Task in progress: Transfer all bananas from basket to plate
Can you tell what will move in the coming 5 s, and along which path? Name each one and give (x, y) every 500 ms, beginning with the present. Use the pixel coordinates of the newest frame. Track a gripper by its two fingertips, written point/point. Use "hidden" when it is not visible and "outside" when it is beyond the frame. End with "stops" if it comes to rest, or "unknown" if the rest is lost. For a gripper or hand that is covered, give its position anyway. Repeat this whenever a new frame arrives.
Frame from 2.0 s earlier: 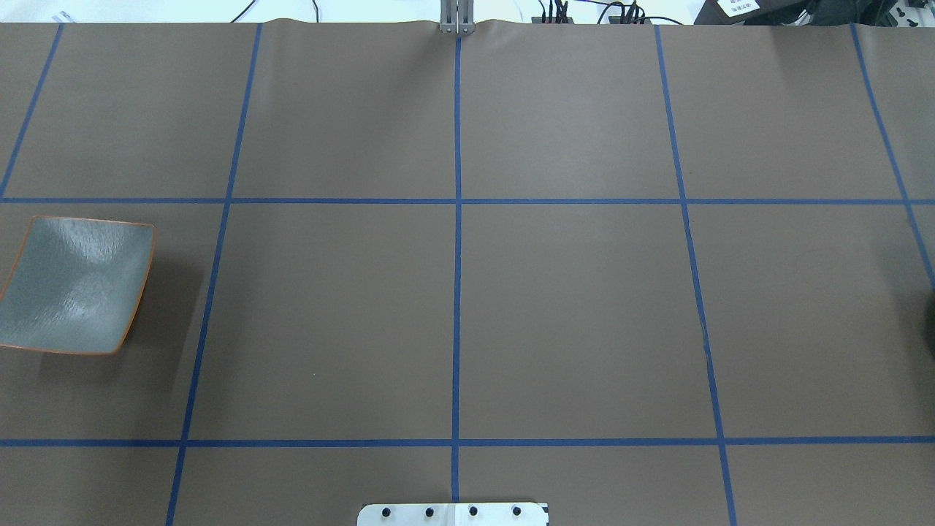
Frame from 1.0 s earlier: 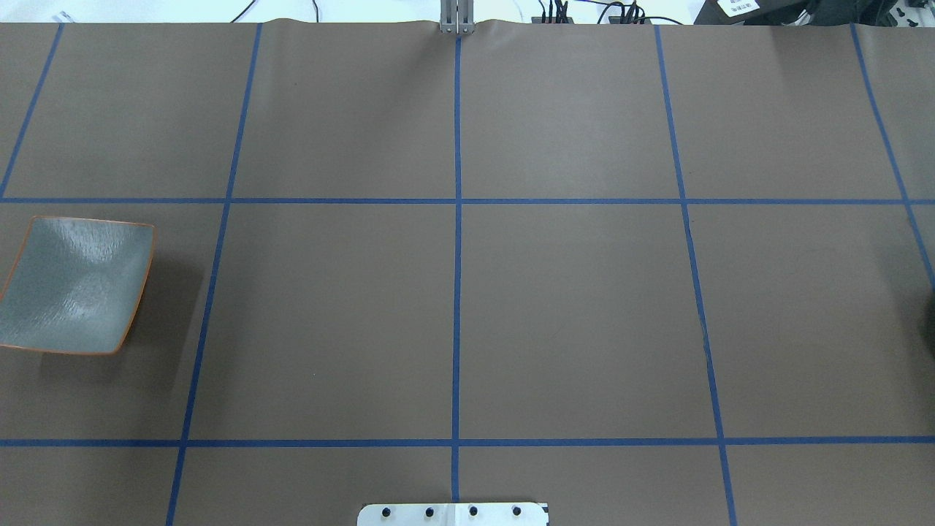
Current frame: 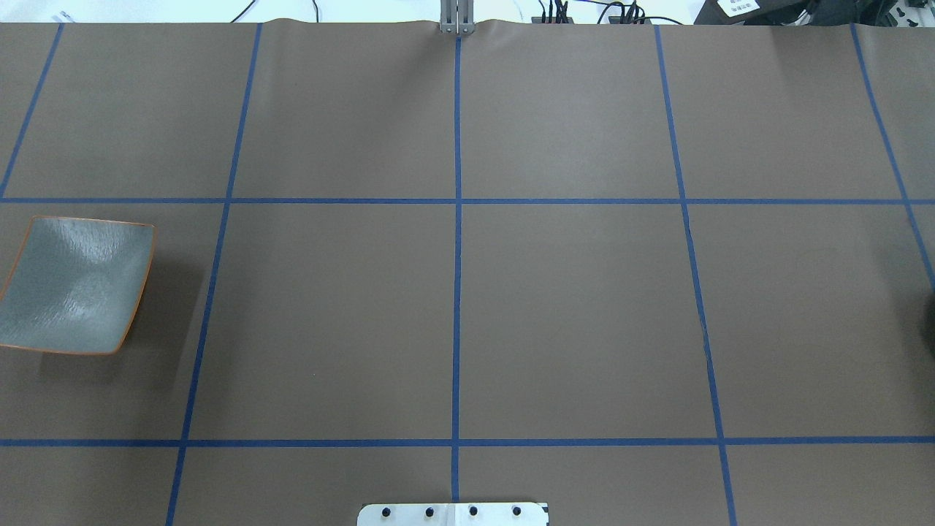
yellow banana: hidden hidden hidden hidden (862, 116) (708, 145) (609, 174) (545, 215) (516, 241) stops
robot's left gripper: outside outside outside outside outside outside (81, 110)/(131, 85) (218, 137)/(267, 97) (340, 203)/(389, 160) (413, 269)/(467, 227) (441, 301)/(498, 261)
robot's right gripper: outside outside outside outside (838, 98)/(864, 99) (683, 123)/(711, 131) (587, 154)/(614, 167) (534, 188)/(562, 202) (506, 208)/(535, 221) stops

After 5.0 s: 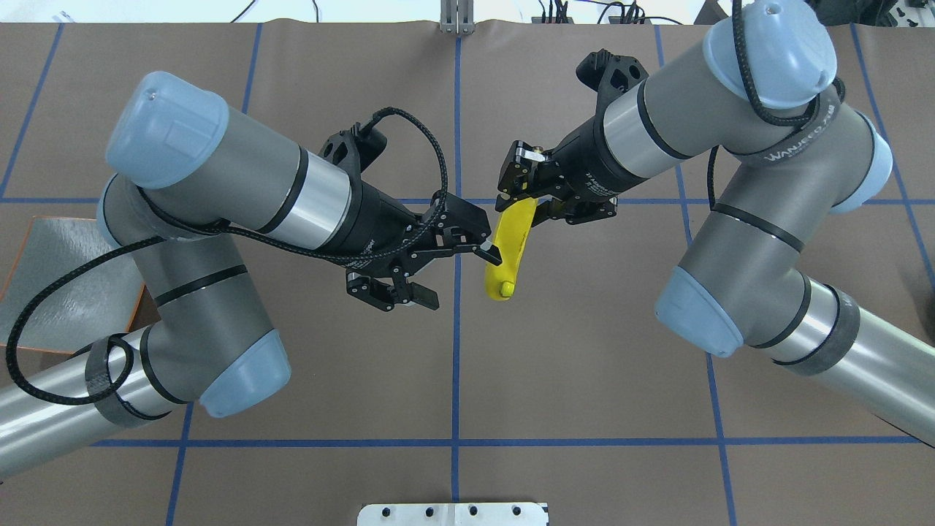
yellow banana: (511, 243) (510, 246) (509, 250) (509, 253) (510, 254) (512, 256) (513, 255) (504, 248) (447, 225) (290, 177) (153, 193)
robot's left gripper: (439, 299)/(497, 260) (453, 302)/(512, 263) (472, 300)/(528, 262) (483, 297)/(534, 264) (489, 296)/(533, 267) (501, 297)/(531, 278) (500, 300)/(529, 282) (495, 300)/(522, 283) (436, 279)/(461, 261) (275, 229)/(298, 209) (140, 246)/(162, 228)
robot's right gripper: (500, 208)/(528, 220) (497, 209)/(525, 221) (497, 215)/(526, 228) (497, 217)/(526, 230) (498, 218)/(527, 231) (498, 219)/(527, 231) (493, 207)/(541, 229) (503, 179)/(563, 211) (602, 110)/(657, 151) (701, 103)/(751, 131) (757, 108)/(806, 127)

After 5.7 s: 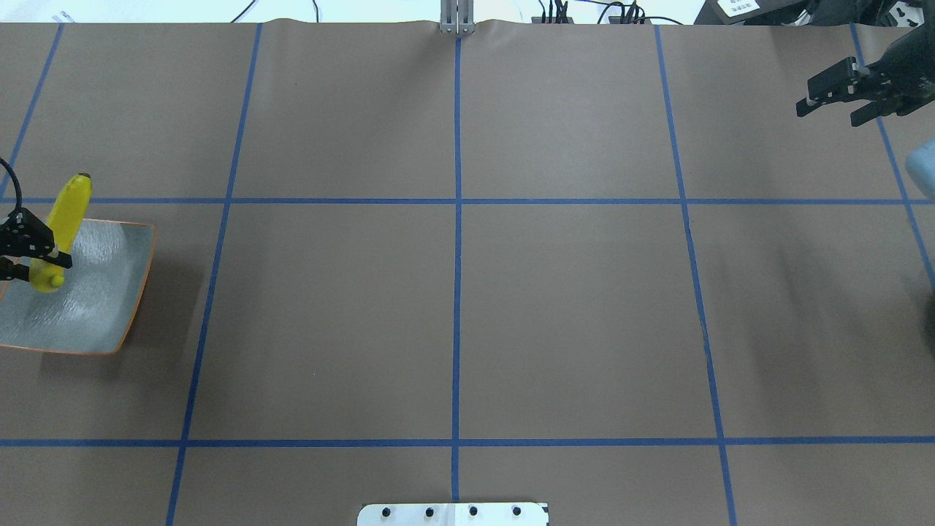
yellow banana: (60, 232) (47, 247) (66, 273) stops
robot's left gripper: (47, 277)/(70, 263) (26, 287)/(51, 273) (0, 292)/(52, 264) outside/(36, 244) outside/(32, 184) outside/(40, 170) outside/(44, 166) stops
robot's right gripper: (799, 112)/(850, 121) (816, 125)/(866, 130) (835, 124)/(885, 127) (906, 131)/outside outside outside outside outside outside outside outside

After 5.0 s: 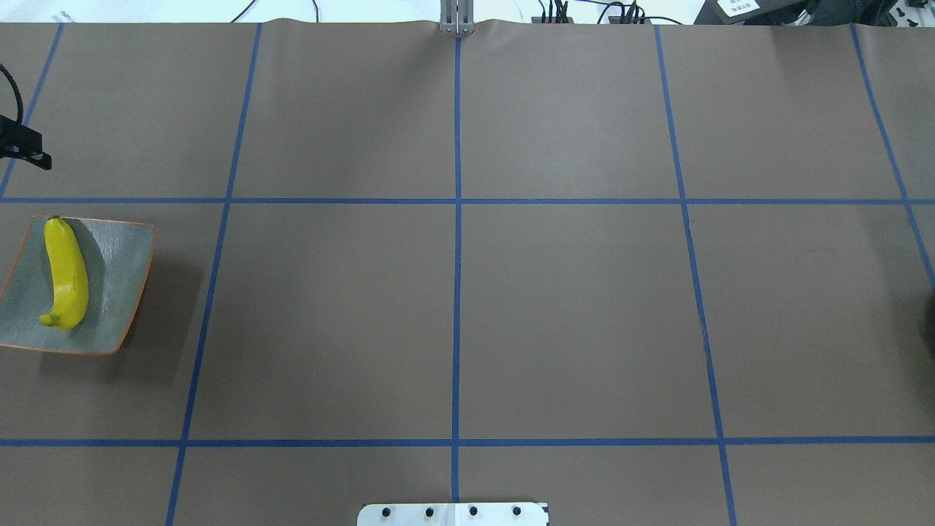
curved yellow banana: hidden hidden hidden hidden hidden (840, 154) (670, 189) (565, 214) (476, 233) (456, 244) (451, 245)
robot's left gripper: outside/(47, 164) outside/(48, 166) outside/(49, 168) outside/(49, 170) (2, 184)/(63, 175) (74, 175)/(131, 161) (233, 188)/(282, 160) (308, 201)/(355, 168) (370, 227)/(419, 192) (408, 251)/(458, 217) (408, 257)/(459, 225)
robot's right gripper: outside outside outside outside outside (797, 108)/(825, 111) (634, 145)/(660, 155) (548, 169)/(575, 181) (481, 188)/(506, 204) (460, 199)/(485, 215) (458, 199)/(483, 216)

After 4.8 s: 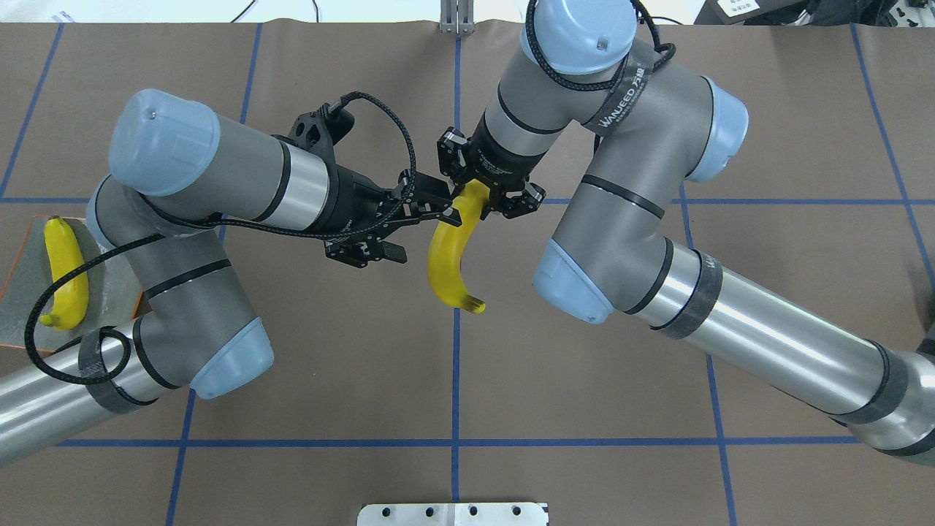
curved yellow banana: (451, 245) (450, 245) (449, 245) (449, 245) (450, 245) (427, 231) (395, 212) (348, 186) (250, 153) (180, 153) (124, 183)
robot's left gripper: (408, 254)/(458, 221) (413, 268)/(464, 237) (422, 284)/(473, 254) (433, 289)/(475, 265) (446, 287)/(469, 274) (443, 289)/(466, 276) (423, 272)/(446, 258) (345, 230)/(366, 214) (246, 204)/(266, 186) (185, 203)/(204, 184) (125, 233)/(144, 214)
robot's right gripper: (458, 199)/(483, 215) (457, 199)/(482, 215) (456, 198)/(481, 215) (454, 198)/(479, 215) (446, 197)/(474, 216) (438, 188)/(493, 224) (486, 163)/(540, 203) (551, 103)/(604, 147) (617, 82)/(670, 125) (695, 88)/(749, 124) (727, 108)/(782, 139)

